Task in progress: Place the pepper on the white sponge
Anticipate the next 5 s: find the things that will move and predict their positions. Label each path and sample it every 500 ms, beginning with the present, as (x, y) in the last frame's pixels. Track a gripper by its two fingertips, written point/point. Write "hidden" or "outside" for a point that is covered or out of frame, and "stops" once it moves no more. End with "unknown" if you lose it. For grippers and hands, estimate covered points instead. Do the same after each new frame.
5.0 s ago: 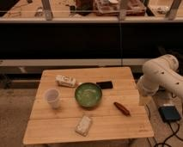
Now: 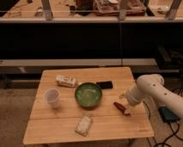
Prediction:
robot's right gripper: (125, 112)/(119, 97) (126, 112)/(120, 96) (126, 113)/(120, 97) (125, 114)/(119, 99) (124, 114)/(119, 99) (123, 114)/(118, 100) (123, 114)/(118, 99) (122, 114)/(117, 100) (121, 114)/(116, 100) (120, 113)/(116, 100) (118, 111)/(115, 101)

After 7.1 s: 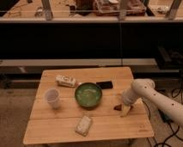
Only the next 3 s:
dark red pepper: (123, 108) (123, 108) (123, 107) (122, 106) (122, 105) (121, 105) (121, 104)
robot's right gripper: (120, 113)/(116, 96) (121, 113)/(116, 96) (124, 110)/(119, 93) (127, 109)/(122, 92) (127, 109)/(122, 96) (125, 106)/(122, 100) (124, 106)/(122, 101)

